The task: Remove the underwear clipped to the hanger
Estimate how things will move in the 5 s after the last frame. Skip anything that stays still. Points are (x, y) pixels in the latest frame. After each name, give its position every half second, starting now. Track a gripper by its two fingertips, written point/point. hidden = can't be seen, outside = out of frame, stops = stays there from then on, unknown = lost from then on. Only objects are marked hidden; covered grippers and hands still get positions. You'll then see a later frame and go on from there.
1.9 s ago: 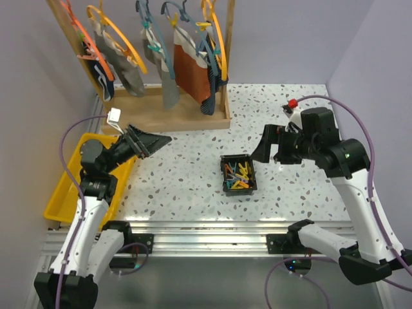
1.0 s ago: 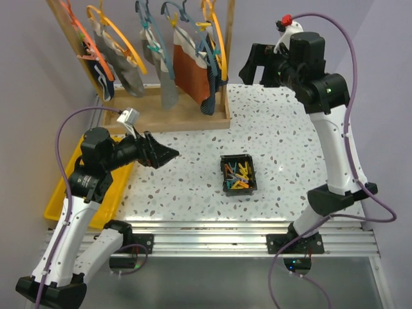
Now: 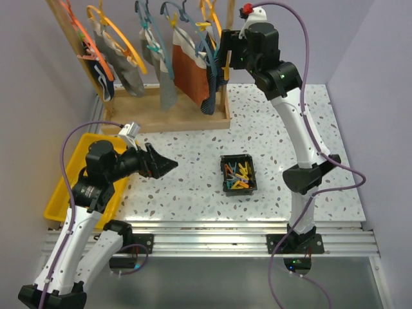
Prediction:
orange plastic hanger: (216, 35) (216, 35) (216, 35) (218, 23) (223, 39) (241, 66) (264, 115) (262, 135) (259, 138) (261, 138) (270, 132)
navy striped underwear: (211, 75) (214, 73) (214, 72) (213, 65) (219, 87) (242, 113) (261, 155) (261, 171) (260, 175) (260, 175) (264, 170)
yellow clothespin: (203, 25) (202, 27) (202, 26) (198, 14) (208, 40) (226, 72) (245, 118) (239, 141) (235, 146) (235, 149) (243, 140)
teal clothespin: (216, 51) (219, 52) (220, 50) (221, 40) (231, 63) (251, 94) (274, 143) (274, 162) (272, 166) (273, 167) (282, 161)
robot's left gripper: (163, 158)/(177, 162) (163, 159)/(177, 162) (163, 159)/(177, 163) (163, 159)/(177, 162) (162, 145)/(177, 150) (168, 137)/(181, 142) (185, 143)/(192, 143) (217, 154)/(221, 150) (229, 149)/(234, 139) (238, 151)/(243, 143) (244, 149)/(245, 148)
robot's right gripper: (219, 53)/(241, 52) (222, 62)/(237, 59) (224, 61)/(226, 61) (223, 49)/(226, 48) (234, 72)/(238, 71) (257, 102)/(260, 101) (284, 154)/(287, 153) (279, 171)/(281, 170) (277, 173)/(280, 172) (279, 173)/(282, 172) (285, 169)/(288, 168)

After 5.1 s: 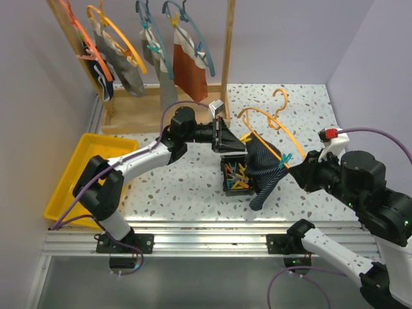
orange plastic hanger: (272, 131) (295, 123) (318, 116) (296, 122) (278, 125) (277, 127) (278, 132) (280, 143) (280, 148) (275, 145) (271, 143)
navy striped underwear: (265, 169) (278, 171) (291, 173) (278, 180) (272, 184) (270, 184) (267, 185) (265, 187) stops
yellow clothespin: (245, 138) (241, 153) (238, 168) stops
teal clothespin: (285, 160) (301, 154) (318, 147) (302, 151) (286, 153) (281, 154) (277, 156) (270, 159) (268, 160) (271, 160) (271, 159)
robot's left gripper: (245, 148)/(245, 147) (239, 151)/(240, 151) (229, 170)/(241, 171) (241, 152)/(256, 151) (263, 150)/(273, 152) (273, 130)/(289, 141) (275, 148)/(285, 158) (278, 152)/(280, 154) (265, 136)/(273, 142) (247, 128)/(264, 132) (254, 143)/(270, 144)
robot's right gripper: (290, 167)/(293, 167) (333, 155)/(337, 156) (326, 153)/(330, 153) (303, 159)/(306, 159) (289, 159)/(292, 159) (284, 159)/(287, 159) (282, 160)/(285, 159) (282, 162)/(285, 162) (281, 173)/(283, 175) (281, 166)/(283, 167) (281, 165)/(283, 165)

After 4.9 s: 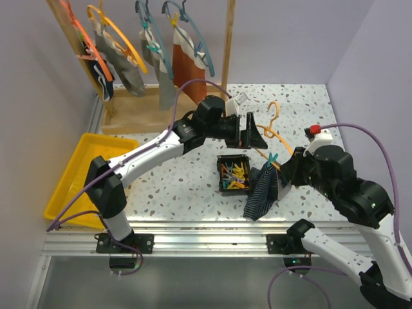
orange plastic hanger: (271, 143) (271, 142) (272, 142) (279, 149) (284, 154) (284, 150) (276, 145) (264, 152) (265, 154) (265, 157) (264, 159)
teal clothespin: (272, 160) (269, 159) (268, 158) (273, 162) (276, 165) (276, 161) (269, 160) (255, 166) (254, 169) hidden hidden
robot's left gripper: (251, 147)/(267, 146) (263, 145)/(281, 155) (255, 143)/(276, 153) (244, 132)/(261, 135) (255, 144)/(266, 139) (260, 145)/(268, 138) (262, 136)/(262, 136) (252, 142)/(252, 142) (254, 145)/(255, 145) (255, 149)/(256, 149) (255, 150)/(255, 150)
robot's right gripper: (281, 166)/(284, 166) (274, 163)/(276, 164) (277, 163)/(280, 164) (283, 177)/(285, 178) (287, 178)/(288, 179) (288, 176)/(288, 177) (280, 170)/(285, 182) (283, 166)/(300, 180) (253, 176)/(275, 178) (249, 173)/(264, 172) (252, 173)/(257, 172)

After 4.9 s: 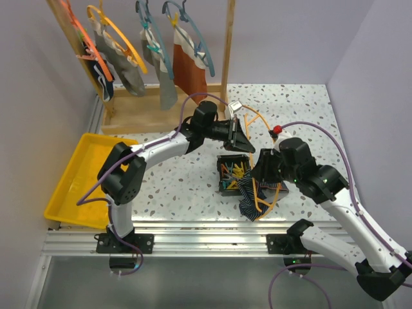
orange plastic hanger: (265, 158) (263, 161) (256, 167) (207, 158) (169, 142) (171, 143) (173, 129) (179, 120) (189, 126) (198, 126) (228, 110)
teal clothespin: hidden (255, 171) (293, 159) (271, 153) (240, 155) (230, 166) (230, 166) (230, 166) hidden hidden hidden
robot's left gripper: (255, 150)/(255, 150) (253, 152)/(253, 152) (244, 157)/(244, 157) (199, 152)/(200, 152) (159, 144)/(160, 144) (161, 146)/(161, 145) (168, 138)/(168, 138) (169, 126)/(169, 126) (175, 129)/(175, 129) (157, 127)/(162, 118) (135, 148)/(149, 133)
robot's right gripper: (251, 173)/(258, 172) (260, 169)/(260, 169) (297, 158)/(298, 158) (278, 153)/(279, 153) (241, 153)/(241, 153) (229, 155)/(242, 153) (235, 149)/(253, 149) (228, 170)/(238, 166) (225, 164)/(226, 163) (229, 163)/(230, 163) (260, 167)/(263, 166)

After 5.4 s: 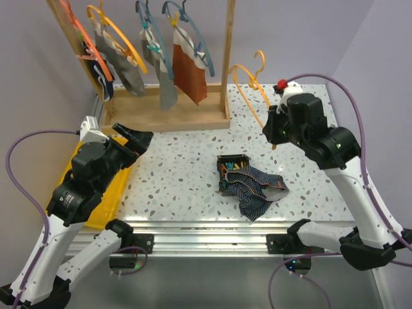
orange plastic hanger: (255, 97) (230, 53) (219, 40) (216, 28) (216, 25) (214, 26) (217, 23) (221, 25) (224, 27) stops
robot's left gripper: (135, 147)/(151, 133) (134, 147)/(149, 133) (134, 148)/(150, 135) (133, 149)/(149, 136) (135, 150)/(150, 137) (133, 151)/(149, 138) (133, 151)/(149, 138) (135, 152)/(150, 139) (136, 153)/(151, 140) (157, 154)/(173, 144) (168, 151)/(185, 145)
robot's right gripper: (265, 130)/(268, 129) (242, 88)/(245, 87) (226, 67)/(229, 66) (223, 66)/(226, 66) (222, 55)/(225, 55) (216, 58)/(219, 58) (219, 54)/(222, 55) (220, 57)/(225, 57) (226, 62)/(252, 61) (256, 164)/(281, 162) (238, 191)/(259, 186)

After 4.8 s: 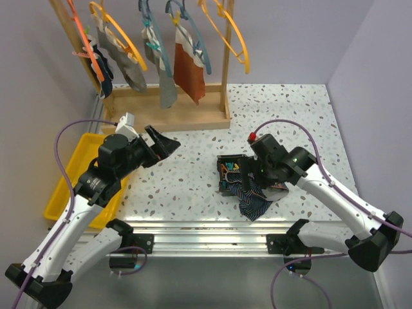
navy striped underwear: (256, 190) (256, 190) (256, 189) (256, 181) (255, 175) (244, 176) (233, 175) (199, 157) (148, 145) (125, 155) (103, 165)
robot's left gripper: (162, 151)/(178, 143) (180, 155)/(196, 153) (186, 157)/(200, 159) (191, 156)/(203, 162) (224, 146)/(226, 164) (241, 145)/(243, 168) (252, 169)/(252, 170) (215, 142)/(215, 142) (137, 126)/(138, 126) (92, 127)/(92, 127) (78, 143)/(79, 143)
robot's right gripper: (244, 187)/(266, 182) (240, 189)/(250, 187) (247, 190)/(247, 190) (258, 149)/(259, 149) (267, 142)/(267, 142) (259, 138)/(259, 138) (254, 134)/(254, 134) (269, 130)/(288, 134) (263, 140)/(289, 145) (232, 150)/(258, 150) (221, 152)/(245, 151)

